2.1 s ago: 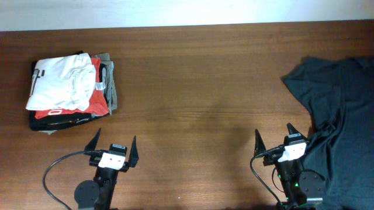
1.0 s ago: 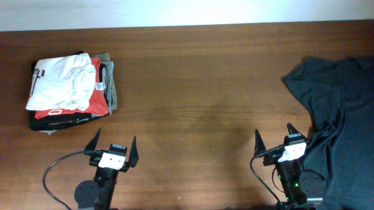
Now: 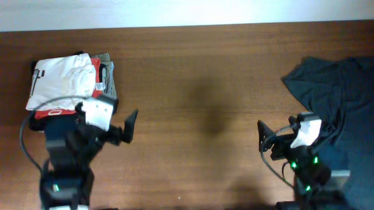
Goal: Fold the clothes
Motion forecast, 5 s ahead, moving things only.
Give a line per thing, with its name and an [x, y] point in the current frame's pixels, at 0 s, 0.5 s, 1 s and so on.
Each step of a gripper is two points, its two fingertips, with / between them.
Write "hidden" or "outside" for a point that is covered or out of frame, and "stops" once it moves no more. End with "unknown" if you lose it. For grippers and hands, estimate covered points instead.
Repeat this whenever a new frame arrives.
dark green t-shirt: [342, 125] [341, 127] [333, 125] [234, 125] [234, 125] [234, 125] [234, 124] [235, 122] [234, 121] [232, 119] [231, 118]
robot's left gripper: [103, 99]/[135, 111] [122, 95]/[148, 106] [127, 97]/[153, 109] [100, 82]/[133, 89] [146, 109]/[169, 116] [144, 106]/[167, 114] [155, 56]/[177, 69] [179, 61]/[188, 69] [150, 64]/[151, 64] [184, 58]/[189, 63] [148, 47]/[151, 49]
robot's right gripper: [259, 122]/[288, 118] [293, 81]/[317, 94] [292, 94]/[292, 94] [179, 101]/[197, 96] [314, 102]/[327, 118] [353, 94]/[354, 95] [339, 50]/[355, 67] [297, 66]/[317, 78] [288, 93]/[308, 105] [284, 101]/[303, 113] [292, 102]/[312, 115]

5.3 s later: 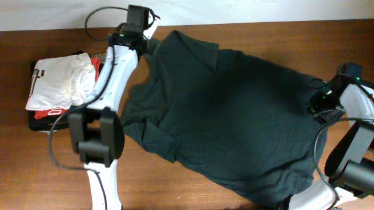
dark green t-shirt: [230, 117] [231, 117] [231, 117] [231, 117] [227, 117] [227, 115] [228, 113] [221, 111] [219, 109] [226, 107] [226, 107]
robot's left gripper: [132, 37]/[152, 47] [147, 39]/[168, 50] [126, 79]/[151, 87] [129, 125]/[146, 123] [111, 136]/[111, 136] [103, 136]/[118, 131] [152, 71]/[159, 74] [124, 79]/[129, 80] [137, 55]/[158, 58] [120, 64]/[150, 70] [121, 127]/[143, 128]
robot's right gripper: [309, 113]/[314, 118] [348, 100]/[348, 100] [353, 63]/[362, 76] [286, 120]/[297, 132] [298, 136]/[310, 153] [321, 126]/[322, 128] [318, 98]/[330, 111] [305, 98]/[317, 109] [302, 88]/[306, 93] [327, 57]/[334, 66] [312, 101]/[324, 114]

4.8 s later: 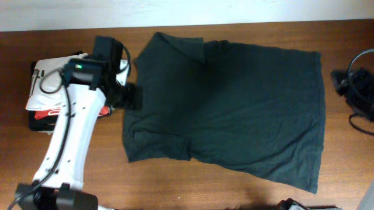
dark green t-shirt: [226, 107] [226, 107] [226, 107] [226, 107] [227, 106] [227, 106] [226, 101] [224, 95] [224, 95] [225, 92] [226, 90]
robot's left gripper: [108, 104]/[138, 105] [134, 133]/[148, 134] [142, 135]/[142, 135] [139, 133]/[139, 133] [135, 117]/[135, 117] [135, 115]/[135, 115] [127, 78]/[127, 78] [140, 91]/[150, 93] [142, 103]/[142, 103] [147, 74]/[147, 74] [147, 73]/[148, 73]
robot's right gripper: [330, 75]/[341, 88] [286, 130]/[297, 142] [284, 134]/[295, 146] [288, 136]/[300, 149] [298, 155]/[308, 172] [311, 191]/[311, 191] [330, 133]/[330, 133] [314, 111]/[314, 111] [313, 112]/[313, 112] [316, 113]/[316, 113] [322, 101]/[324, 106]

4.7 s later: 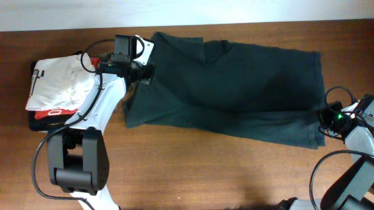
robot's left gripper: [147, 68]/[147, 68] [133, 75]/[152, 81] [129, 119]/[140, 120] [124, 122]/[139, 123] [115, 110]/[126, 110] [167, 87]/[178, 93] [182, 84]/[183, 84] [150, 74]/[165, 79] [159, 78]/[159, 78] [124, 65]/[148, 71] [117, 93]/[143, 97]
robot's right gripper: [318, 111]/[318, 111] [319, 97]/[324, 111] [305, 141]/[312, 155] [311, 147]/[311, 147] [314, 151]/[319, 159] [305, 114]/[309, 122] [304, 114]/[309, 122] [304, 123]/[311, 134] [304, 123]/[311, 134] [311, 137]/[318, 150] [299, 145]/[311, 163]

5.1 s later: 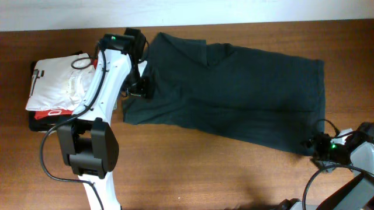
dark green t-shirt: [228, 93] [228, 93] [228, 93] [233, 98] [238, 107] [230, 116] [223, 124] stops
robot's left gripper: [121, 96]/[148, 101] [125, 100]/[151, 105] [129, 120]/[139, 120] [128, 133]/[128, 133] [138, 131]/[145, 131] [114, 150]/[123, 149] [155, 110]/[168, 114] [169, 110]/[169, 110] [155, 96]/[178, 110] [146, 78]/[171, 91] [145, 78]/[171, 91]
robot's right gripper: [301, 142]/[310, 157] [299, 123]/[316, 143] [297, 136]/[311, 157] [324, 157]/[324, 157] [328, 161]/[328, 161] [327, 156]/[334, 166] [321, 129]/[329, 143] [320, 130]/[328, 144] [317, 159]/[326, 177] [313, 185]/[313, 185] [305, 178]/[306, 180]

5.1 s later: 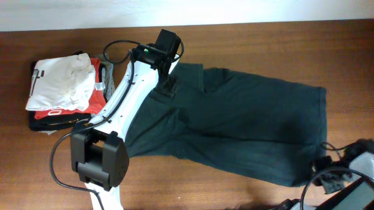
dark green t-shirt: [225, 122] [230, 123] [230, 123] [229, 119] [228, 116] [228, 116] [228, 116] [228, 116] [225, 127] [222, 137] [222, 137]
robot's left gripper: [145, 78]/[171, 91] [150, 70]/[175, 84] [194, 60]/[211, 73] [193, 62]/[193, 62] [196, 62]/[198, 64] [193, 64]/[193, 64] [172, 55]/[172, 55] [161, 55]/[161, 55] [153, 75]/[153, 75] [142, 131]/[142, 131] [151, 107]/[164, 111]
robot's right gripper: [309, 179]/[309, 179] [337, 138]/[345, 153] [321, 115]/[332, 129] [325, 111]/[336, 124] [318, 112]/[328, 124] [317, 114]/[327, 126] [308, 78]/[323, 87] [313, 78]/[313, 78] [330, 106]/[330, 106] [339, 142]/[341, 143] [318, 112]/[334, 127]

